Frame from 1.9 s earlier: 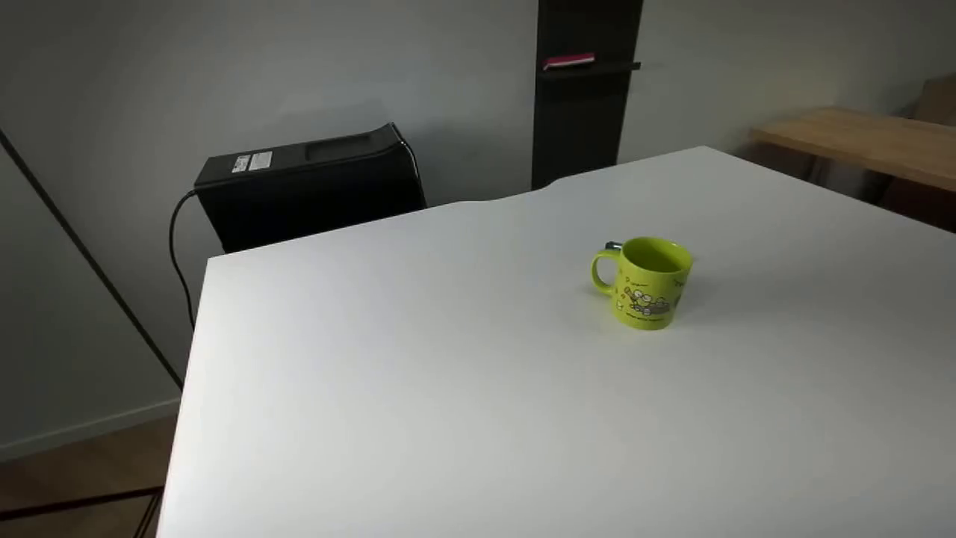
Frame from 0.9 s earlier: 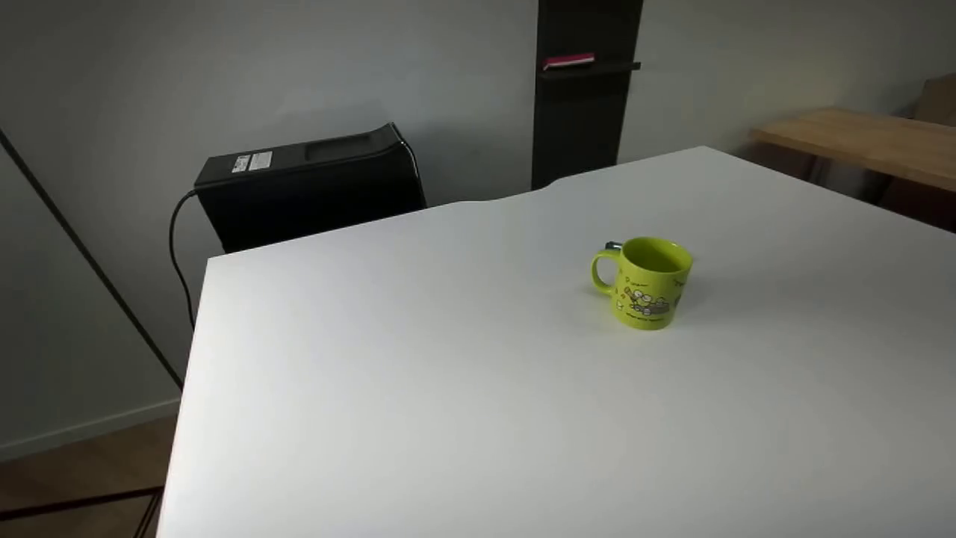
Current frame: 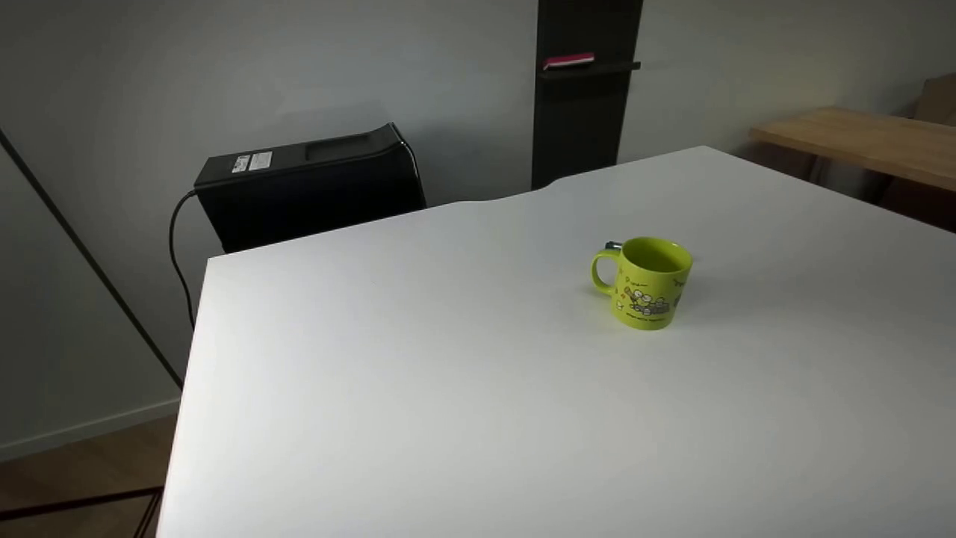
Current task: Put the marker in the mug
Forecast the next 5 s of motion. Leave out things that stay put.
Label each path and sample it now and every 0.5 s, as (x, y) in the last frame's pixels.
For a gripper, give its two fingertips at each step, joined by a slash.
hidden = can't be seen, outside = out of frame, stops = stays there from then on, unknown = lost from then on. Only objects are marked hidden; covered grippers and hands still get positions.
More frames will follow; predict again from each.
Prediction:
gripper: outside outside outside outside outside outside (947, 137)/(941, 155) (863, 173)/(850, 192) (786, 189)/(770, 208) (734, 197)/(715, 216) (702, 194)/(686, 218)

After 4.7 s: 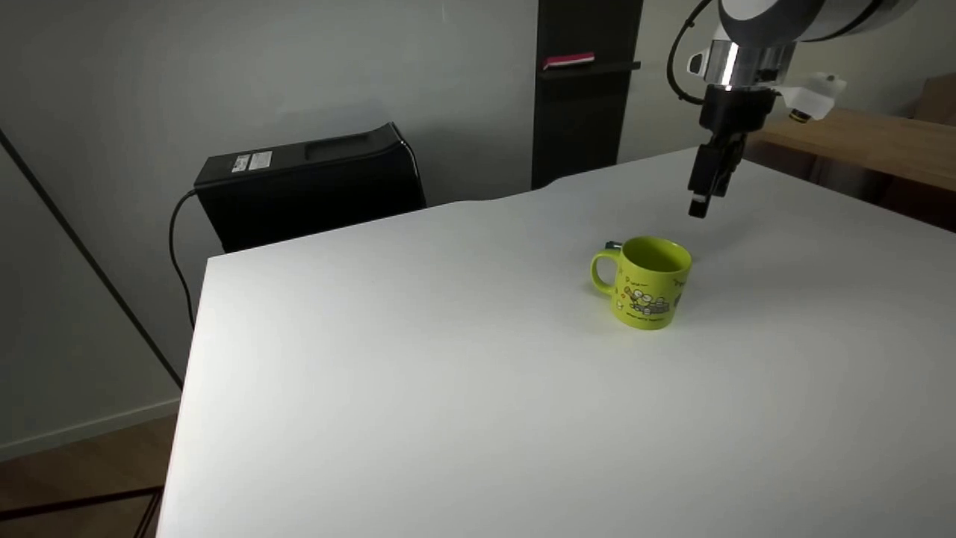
green marker: (644, 253) (644, 253) (644, 253) (644, 253) (644, 253) (644, 253) (644, 253) (644, 253) (644, 253) (649, 250) (663, 235)
gripper: (716, 196)/(698, 216) (693, 192)/(679, 218) (680, 204)/(669, 231) (678, 217)/(669, 245) (680, 221)/(672, 249) (681, 224)/(672, 253) (676, 230)/(667, 259) (669, 238)/(661, 267) (662, 248)/(656, 268) (661, 254)/(659, 260) (676, 241)/(674, 247)

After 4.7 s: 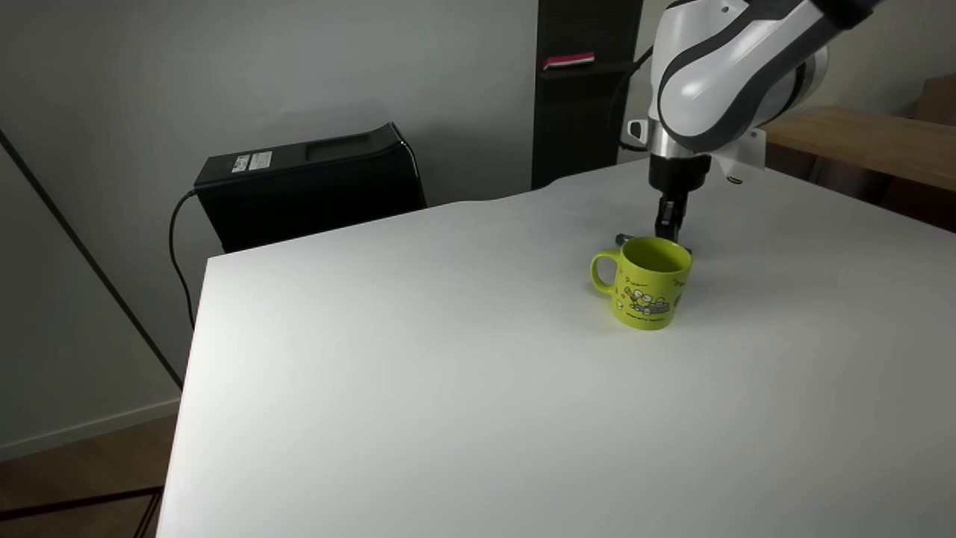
green marker: (654, 247) (670, 226) (688, 211) (696, 203) (701, 196) (704, 195) (706, 208) (711, 215) (707, 229) (700, 245) (694, 252)
gripper: (668, 250)/(666, 257) (685, 229)/(683, 235) (708, 212)/(706, 217) (717, 200)/(715, 204) (724, 192)/(722, 194) (725, 198)/(723, 198) (728, 214)/(726, 213) (734, 220)/(732, 218) (729, 232)/(727, 231) (721, 250)/(719, 249) (714, 258)/(711, 258)

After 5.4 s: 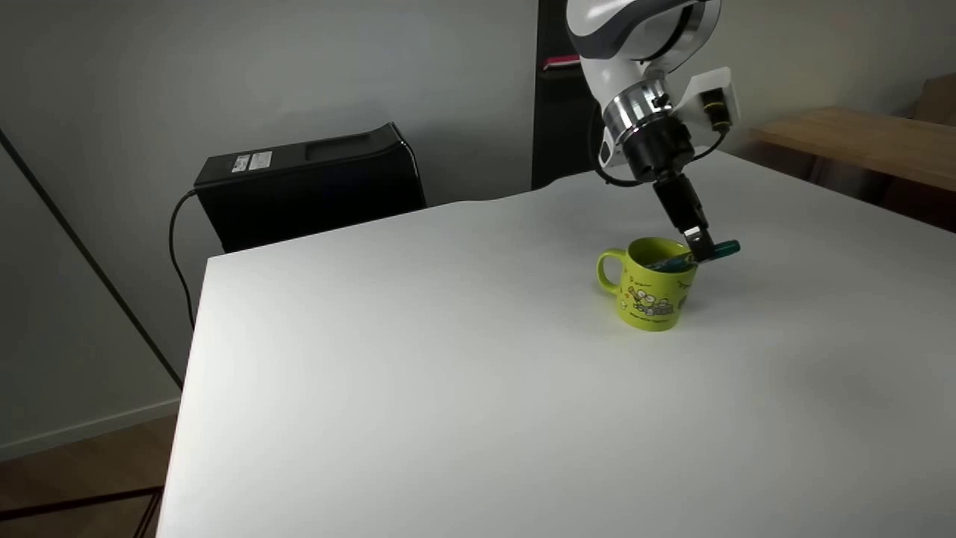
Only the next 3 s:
green marker: (689, 259) (680, 263) (663, 271) stops
gripper: (709, 264)/(707, 263) (712, 265)/(708, 264) (709, 252)/(699, 249) (693, 217)/(681, 216) (659, 187)/(637, 196) (629, 176)/(591, 186) (623, 174)/(582, 183)

